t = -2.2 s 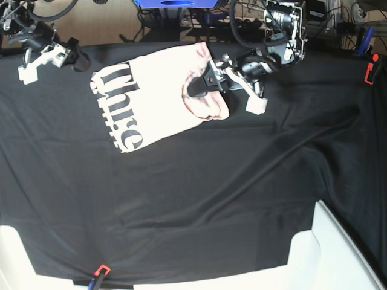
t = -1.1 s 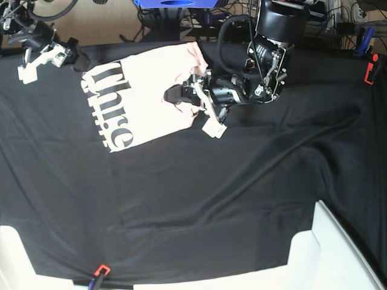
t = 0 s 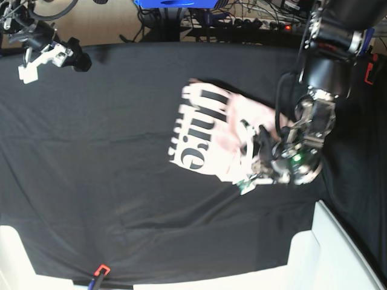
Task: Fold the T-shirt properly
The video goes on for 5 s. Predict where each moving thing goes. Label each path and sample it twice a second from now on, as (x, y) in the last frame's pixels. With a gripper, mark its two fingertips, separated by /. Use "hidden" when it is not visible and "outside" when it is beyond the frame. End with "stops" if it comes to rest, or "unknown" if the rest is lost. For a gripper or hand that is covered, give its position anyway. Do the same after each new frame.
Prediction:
pale pink T-shirt with black lettering: (233, 137) (201, 150) (173, 154) (170, 154) (169, 159) (170, 163) stops
robot's left gripper: (250, 149)/(247, 145) (206, 172)/(204, 167) (177, 180)/(175, 174) (163, 177)/(162, 172) (168, 186)/(167, 181) (184, 220)/(178, 187) (188, 210)/(188, 210) (183, 161)/(183, 161) (280, 184)/(280, 184) (345, 125)/(345, 125) (351, 115)/(351, 115)
robot's right gripper: (87, 66)/(74, 58) (90, 65)/(77, 57) (88, 79)/(73, 72) (86, 82)/(72, 74) (87, 84)/(73, 76) (87, 84)/(72, 76) (95, 91)/(79, 86) (126, 120)/(125, 120) (151, 149)/(151, 149) (154, 161)/(153, 161) (151, 140)/(150, 140)

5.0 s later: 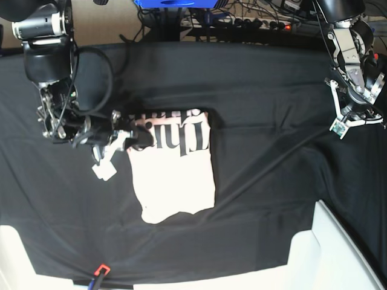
robot's left gripper: (351, 115)/(351, 115) (350, 116)/(350, 116) (350, 116)/(350, 116) (350, 118)/(350, 118) (323, 133)/(323, 133) (249, 159)/(249, 159) (234, 154)/(234, 154) (289, 103)/(289, 103) (295, 59)/(295, 59) (264, 96)/(264, 96) (260, 78)/(260, 78)
robot's right gripper: (151, 140)/(150, 140) (165, 145)/(164, 146) (199, 124)/(198, 124) (197, 120)/(196, 120) (167, 147)/(166, 147) (139, 141)/(138, 141) (100, 153)/(99, 153) (78, 109)/(77, 110) (78, 67)/(77, 68) (84, 67)/(83, 68) (83, 61)/(82, 61)

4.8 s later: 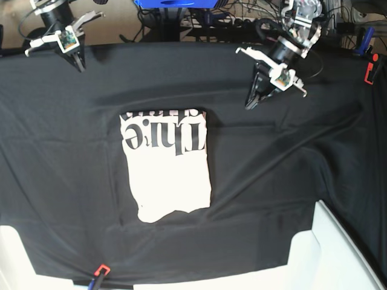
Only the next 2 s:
robot's left gripper: (249, 103)/(249, 103) (266, 27)/(266, 27) outside (227, 3)/(227, 3) unknown
robot's right gripper: (84, 67)/(83, 67) (77, 20)/(76, 21) outside (90, 1)/(89, 2) unknown

